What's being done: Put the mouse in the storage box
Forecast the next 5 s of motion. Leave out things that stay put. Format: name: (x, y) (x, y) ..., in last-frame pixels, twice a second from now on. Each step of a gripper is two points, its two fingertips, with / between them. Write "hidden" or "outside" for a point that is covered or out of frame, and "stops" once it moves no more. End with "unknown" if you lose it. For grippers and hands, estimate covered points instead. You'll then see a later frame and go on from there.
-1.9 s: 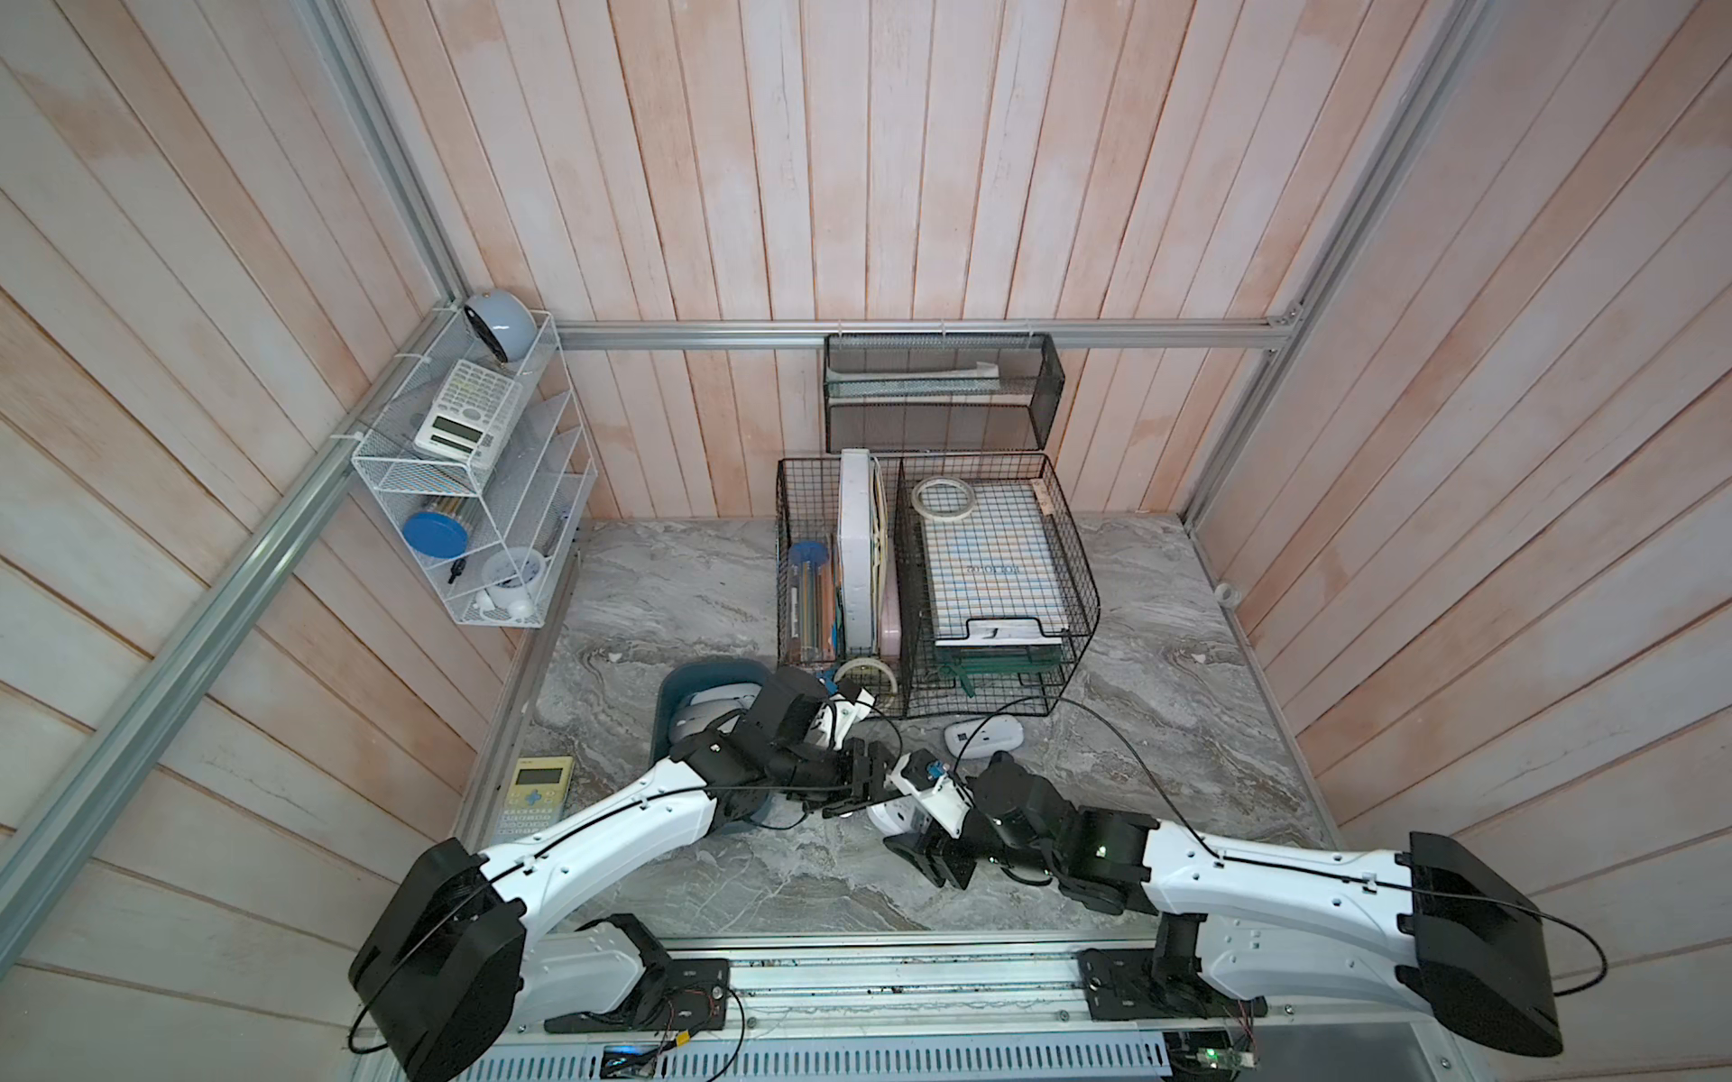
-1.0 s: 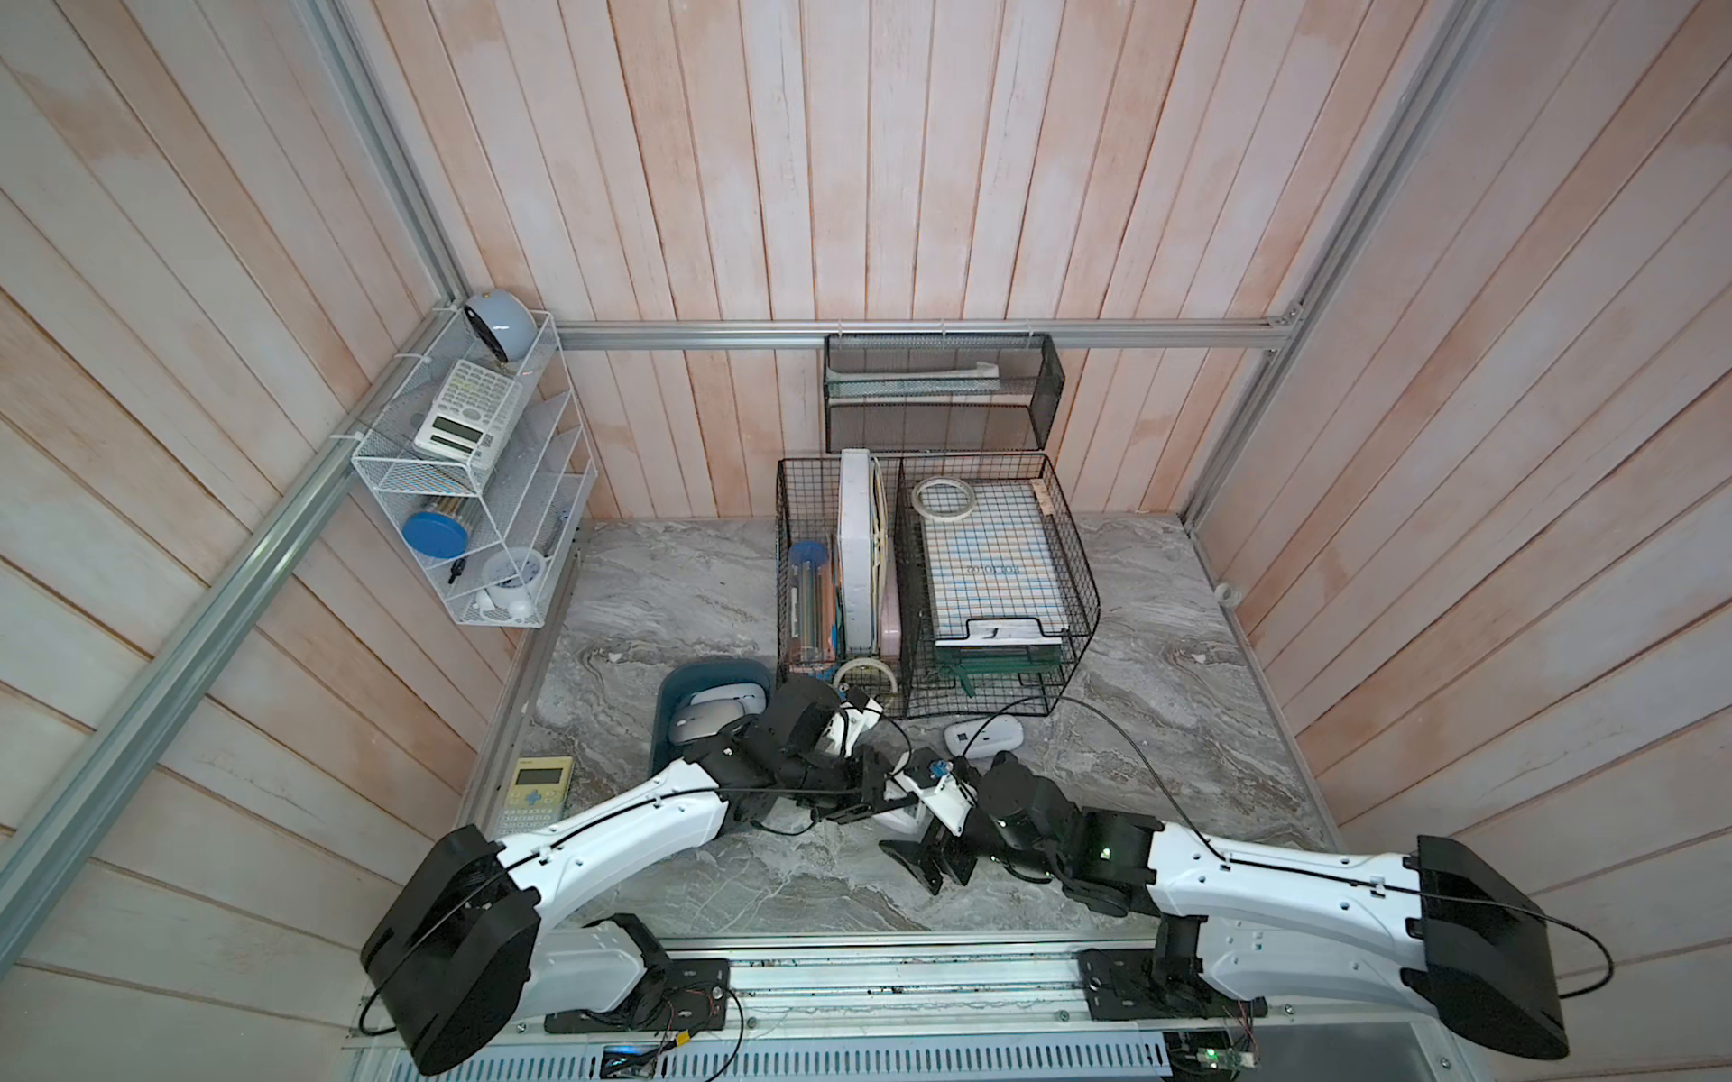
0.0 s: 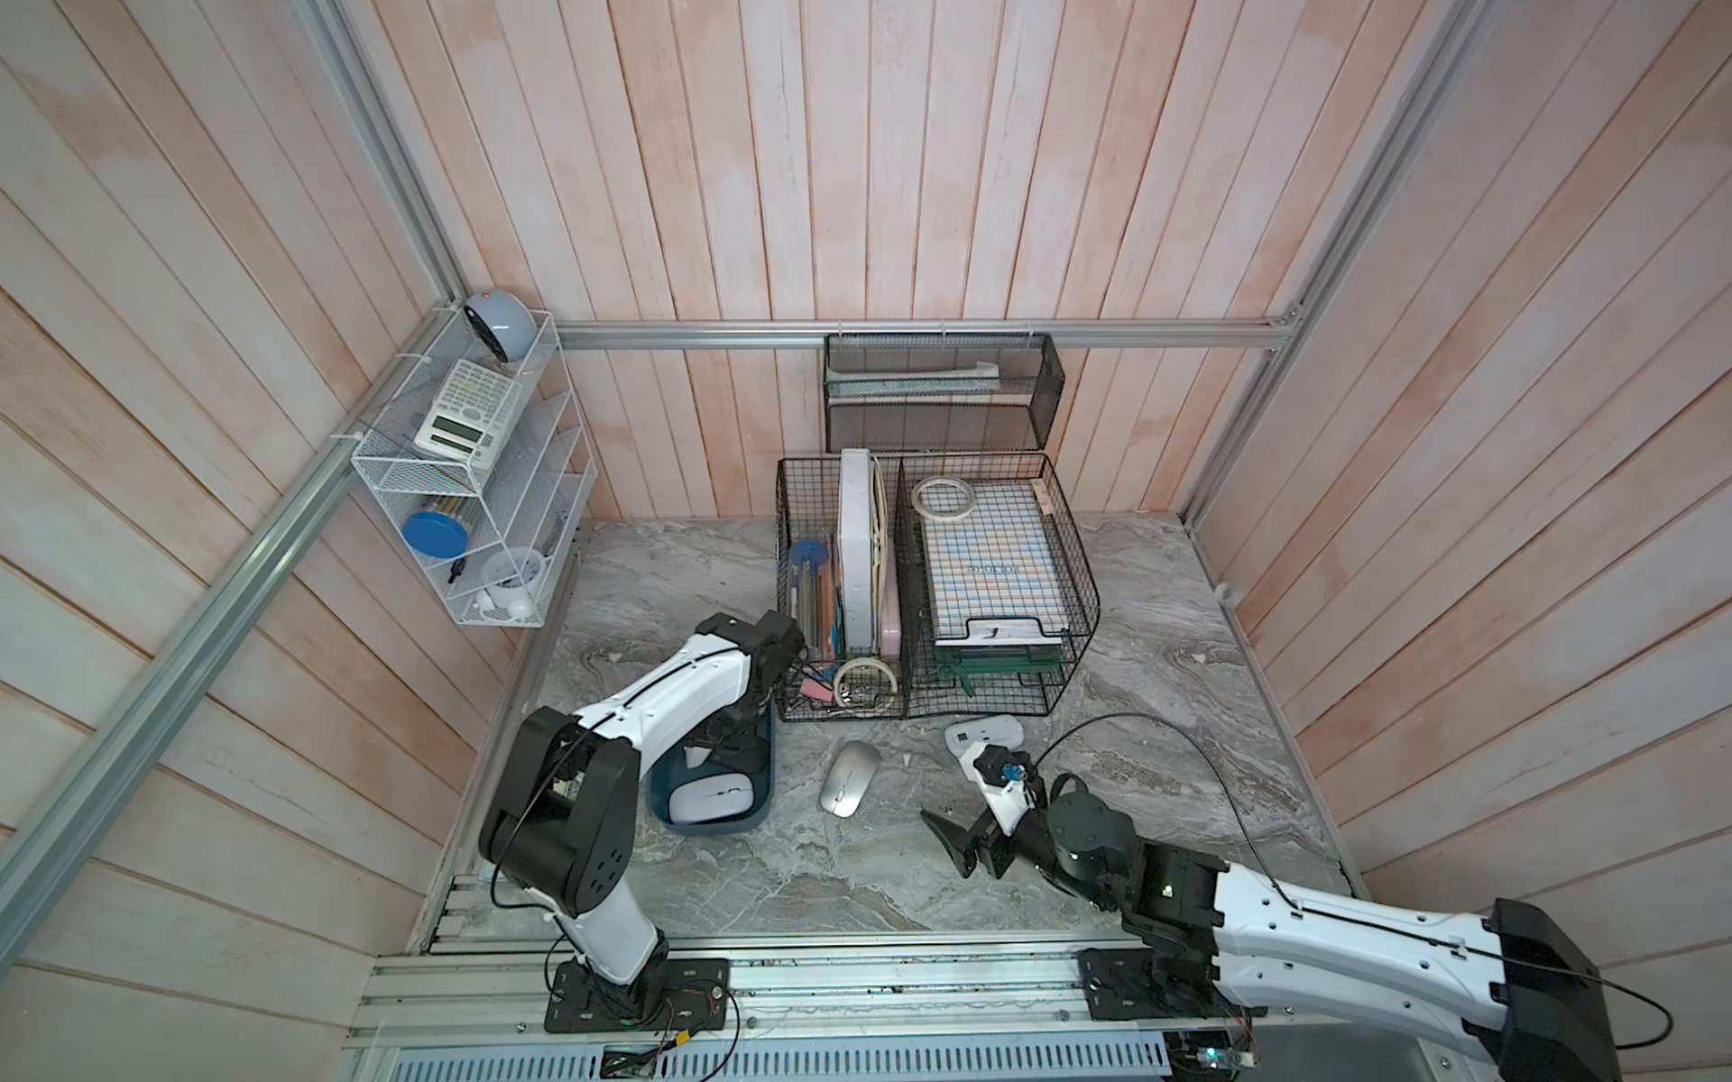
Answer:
white computer mouse: (982, 736) (982, 736) (982, 736) (982, 736) (982, 736) (980, 738) (977, 757) (974, 776) (966, 771) (960, 774) (949, 785)
robot's left gripper: (682, 739)/(704, 743) (670, 741)/(712, 753) (689, 723)/(742, 723) (703, 737)/(754, 725) (723, 737)/(771, 726) (723, 738)/(771, 728) (724, 739)/(771, 728) (724, 740)/(772, 730) (727, 741)/(774, 731) (730, 743)/(778, 733) (848, 745)/(880, 733)
robot's right gripper: (923, 814)/(968, 759) (925, 814)/(971, 760) (928, 810)/(976, 758) (983, 736)/(1046, 721) (991, 737)/(1052, 738) (970, 742)/(1025, 742) (958, 738)/(991, 737) (958, 788)/(995, 778) (947, 778)/(985, 770) (953, 787)/(985, 775) (934, 825)/(954, 795)

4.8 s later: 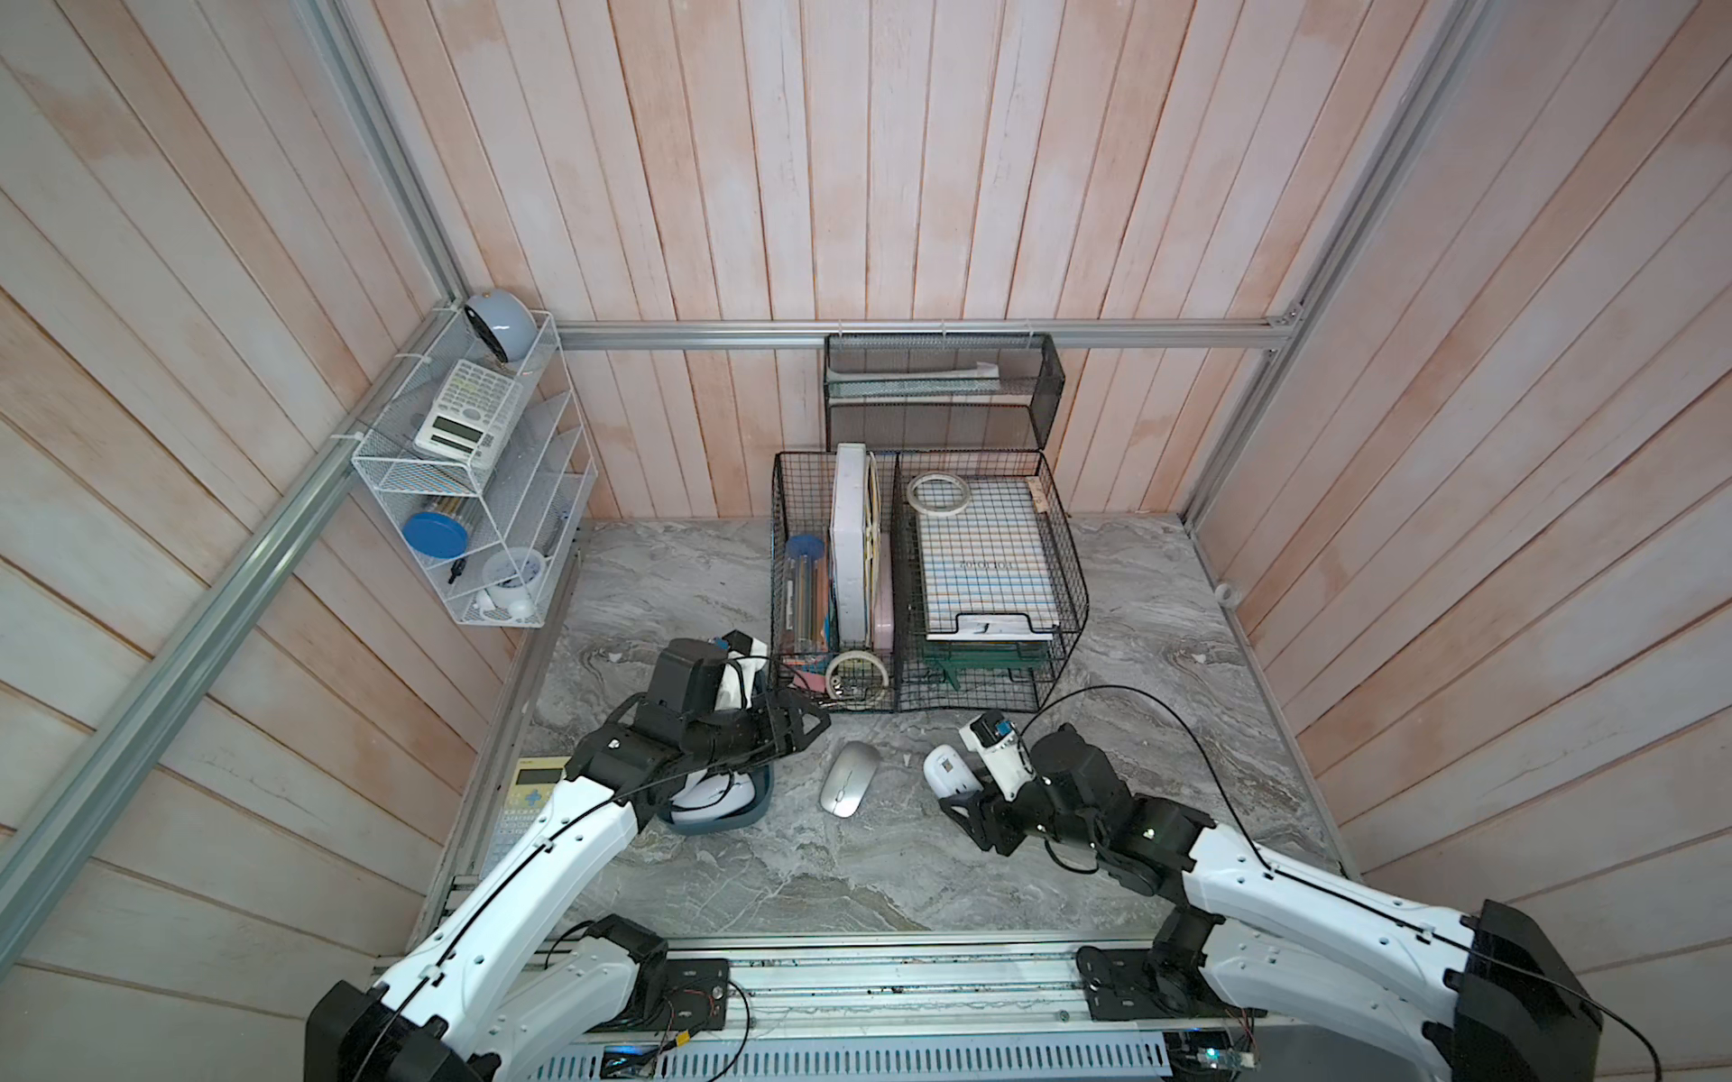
white computer mouse: (953, 779) (943, 796) (933, 805) (863, 766) hidden hidden hidden (701, 695) stops
silver computer mouse: (850, 779) hidden hidden (850, 779) (850, 779) (850, 779) (850, 779) (850, 779) (851, 779) (843, 772) (789, 769)
robot's left gripper: (793, 736)/(829, 721) (905, 791)/(936, 785) (934, 824)/(949, 820) (900, 789)/(913, 783) (717, 738)/(738, 735) (678, 761)/(724, 765) (691, 738)/(747, 731) (799, 757)/(848, 755) (829, 773)/(878, 778) (833, 778)/(873, 784) (761, 716)/(806, 712)
robot's right gripper: (942, 803)/(967, 780) (925, 832)/(941, 797) (919, 839)/(934, 803) (913, 849)/(937, 787) (913, 838)/(941, 778) (917, 828)/(952, 774) (925, 813)/(968, 767) (947, 783)/(1000, 748) stops

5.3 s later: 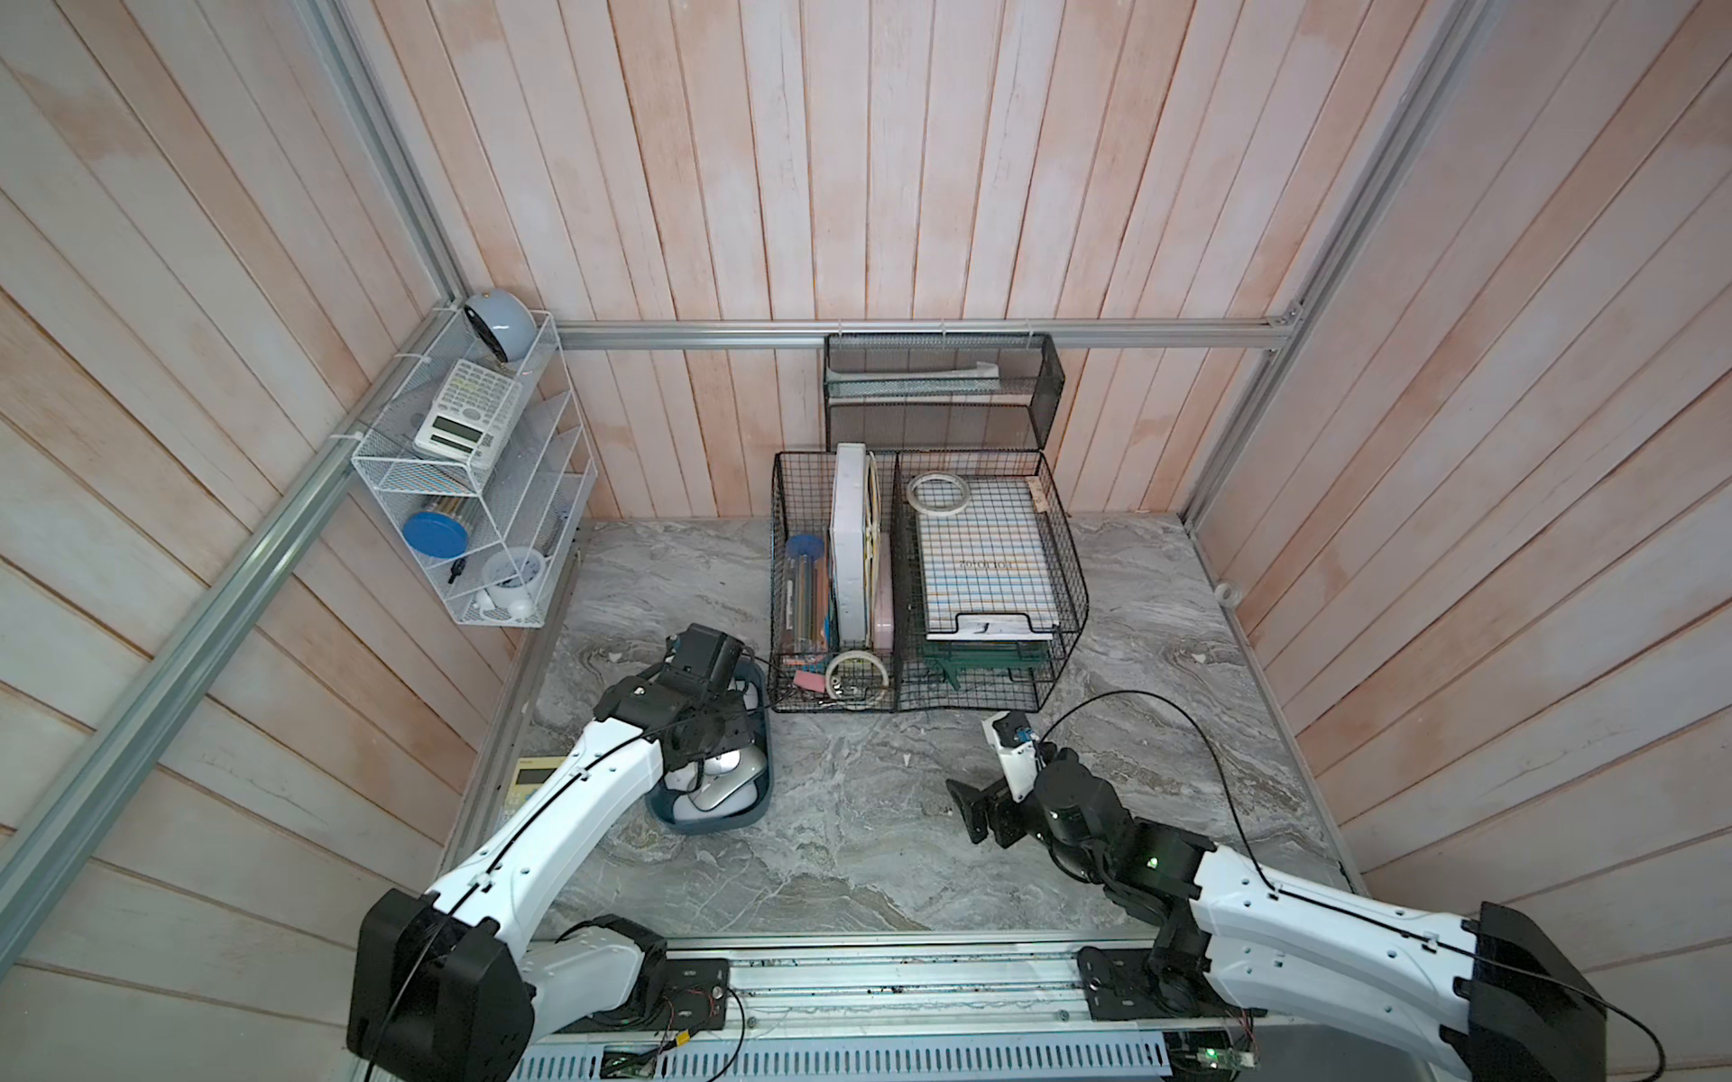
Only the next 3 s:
robot's left gripper: (695, 740)/(739, 726) (707, 749)/(749, 736) (683, 727)/(752, 702) (626, 720)/(695, 687) (592, 731)/(667, 705) (583, 689)/(650, 665) (614, 657)/(680, 641)
robot's right gripper: (948, 782)/(1002, 749) (948, 782)/(1002, 749) (947, 783)/(1001, 750) (970, 731)/(1034, 706) (1153, 679)/(1227, 711) (1124, 671)/(1190, 691) (1110, 653)/(1175, 667)

